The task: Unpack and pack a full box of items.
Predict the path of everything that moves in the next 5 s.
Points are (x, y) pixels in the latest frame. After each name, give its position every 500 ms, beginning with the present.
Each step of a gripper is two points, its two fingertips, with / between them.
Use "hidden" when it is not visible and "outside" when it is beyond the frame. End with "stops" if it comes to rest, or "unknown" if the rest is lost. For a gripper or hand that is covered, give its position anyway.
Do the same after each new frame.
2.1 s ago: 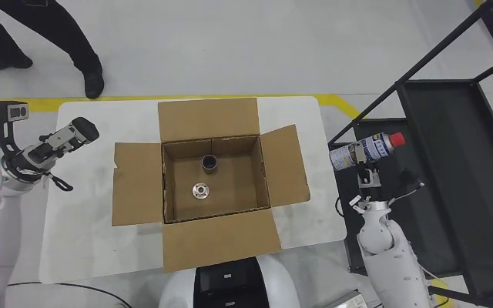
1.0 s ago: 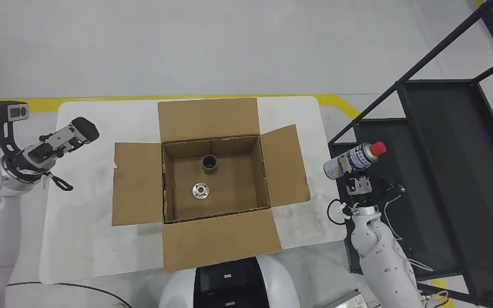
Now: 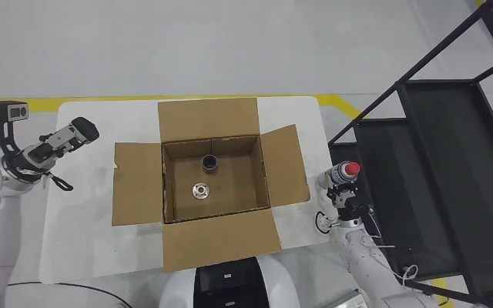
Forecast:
robot's right gripper: (325, 173)/(347, 168) (322, 174)/(343, 170) (319, 175)/(341, 171) (320, 181)/(356, 171) (332, 182)/(375, 167) (334, 183)/(379, 165) (334, 183)/(379, 165) (307, 181)/(351, 148) (280, 202)/(317, 161) (280, 202)/(317, 161) (238, 205)/(269, 157)

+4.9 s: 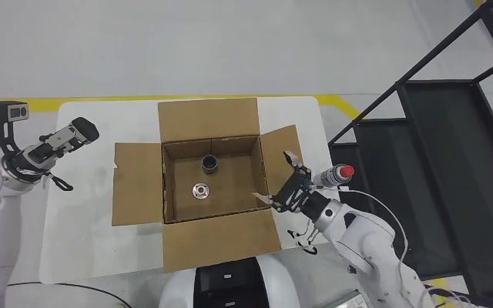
hollow metal cylinder: (210, 163) (210, 163) (210, 163) (210, 163) (210, 163) (210, 163) (208, 164) (199, 163) (217, 162) (257, 160) (273, 159)
robot's right gripper: (251, 197)/(286, 151) (215, 202)/(246, 164) (207, 202)/(235, 162) (196, 196)/(227, 163) (196, 184)/(228, 156) (189, 182)/(221, 157) (191, 177)/(217, 159) (185, 168)/(197, 157) (206, 170)/(220, 156) (256, 161)/(272, 154) (264, 163)/(280, 156)

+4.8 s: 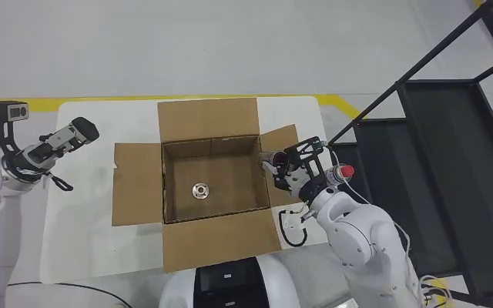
hollow metal cylinder: (273, 159) (276, 159) (311, 153) (342, 178) (333, 204) (330, 208) (328, 211) (325, 214) stops
robot's right gripper: (264, 163)/(280, 156) (264, 163)/(280, 156) (305, 153)/(319, 148) (333, 181)/(348, 177) (322, 207)/(337, 200) (322, 210)/(336, 208) (320, 213)/(334, 212) (317, 214)/(332, 213) (312, 211)/(348, 211) (314, 207)/(351, 191) (292, 199)/(329, 176)

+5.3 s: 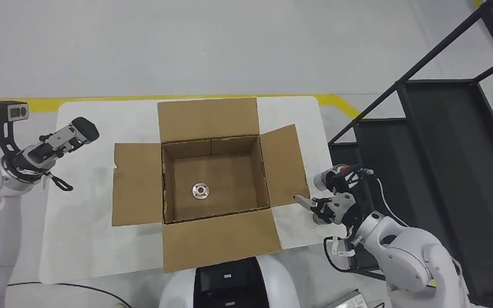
robot's right gripper: (292, 199)/(329, 176) (263, 200)/(298, 167) (208, 210)/(240, 173) (199, 200)/(232, 164) (198, 197)/(229, 162) (185, 204)/(205, 165) (192, 202)/(203, 175) (195, 200)/(204, 181) (197, 198)/(203, 184) (195, 189)/(198, 183) (196, 184)/(200, 178)

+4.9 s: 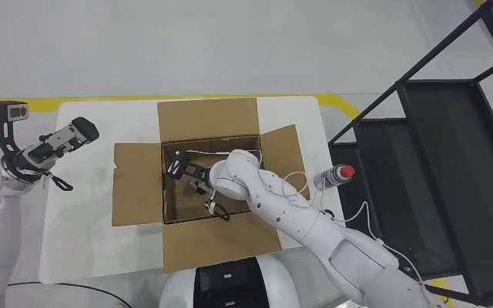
round silver flange: (199, 183) (216, 182) (243, 193) (245, 195) (247, 199) (272, 205) (286, 219) (298, 232) (303, 237) (301, 234) (302, 232)
robot's right gripper: (196, 185)/(199, 179) (214, 184)/(219, 177) (241, 194)/(247, 187) (242, 198)/(247, 191) (242, 198)/(247, 191) (267, 206)/(271, 200) (283, 219)/(287, 212) (298, 236)/(302, 229) (300, 238)/(303, 232) (298, 235)/(302, 228) (298, 231)/(302, 226)

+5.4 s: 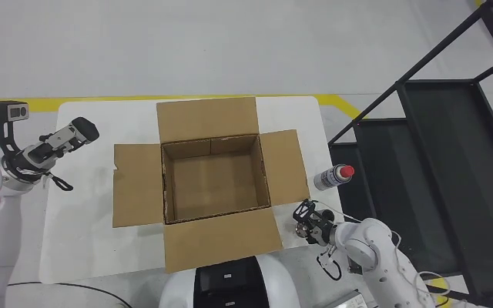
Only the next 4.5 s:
robot's right gripper: (300, 231)/(304, 226) (303, 234)/(306, 230) (299, 231)/(303, 227) (294, 232)/(302, 223) (293, 253)/(315, 222) (300, 260)/(320, 224) (294, 250)/(314, 214) (294, 250)/(314, 214) (292, 250)/(310, 216) (294, 238)/(300, 227)

